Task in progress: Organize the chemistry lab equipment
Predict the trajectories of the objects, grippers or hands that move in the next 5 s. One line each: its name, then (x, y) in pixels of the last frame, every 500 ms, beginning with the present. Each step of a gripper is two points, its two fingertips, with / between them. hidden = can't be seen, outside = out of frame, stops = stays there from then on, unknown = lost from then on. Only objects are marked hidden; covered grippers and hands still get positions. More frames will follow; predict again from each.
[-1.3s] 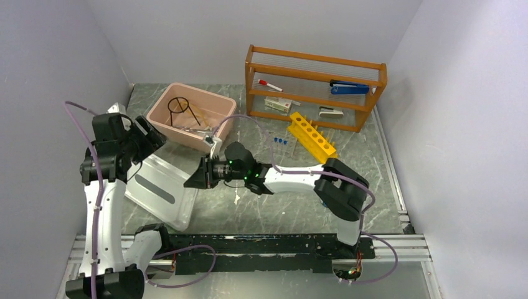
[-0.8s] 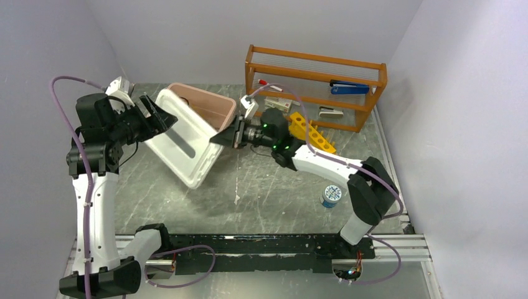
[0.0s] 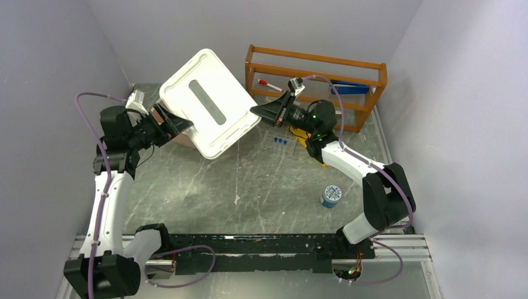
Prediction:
white bin lid with grey handle: (210, 103) (208, 102) (199, 102) (189, 102) (188, 104) (192, 110) stops
robot's left gripper: (179, 131)/(191, 122) (193, 114)/(194, 109) (192, 111)/(192, 110) (179, 107)/(180, 105) (182, 108)/(182, 105) (185, 118)/(185, 110) (182, 128)/(184, 114) (174, 137)/(181, 121) (173, 138)/(178, 130) (175, 131)/(178, 127) (168, 133)/(174, 124)
robot's right gripper: (250, 109)/(250, 110) (254, 107)/(253, 108) (253, 109)/(253, 117) (261, 109)/(270, 115) (246, 119)/(257, 121) (235, 119)/(248, 120) (228, 123)/(243, 124) (228, 123)/(239, 123) (228, 124)/(235, 124) (226, 116)/(230, 116) (224, 114)/(229, 114)

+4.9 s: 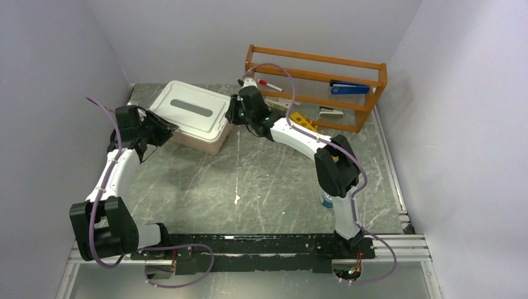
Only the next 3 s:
robot's left gripper: (172, 133)/(177, 127) (155, 119)/(166, 109) (166, 106)/(176, 99) (163, 106)/(173, 99) (172, 95)/(188, 91) (158, 122)/(181, 121) (137, 136)/(164, 132)
robot's right gripper: (225, 116)/(230, 115) (221, 112)/(232, 111) (228, 111)/(240, 110) (231, 119)/(242, 118) (249, 123)/(264, 122) (302, 138)/(325, 140) (346, 144)/(371, 153)

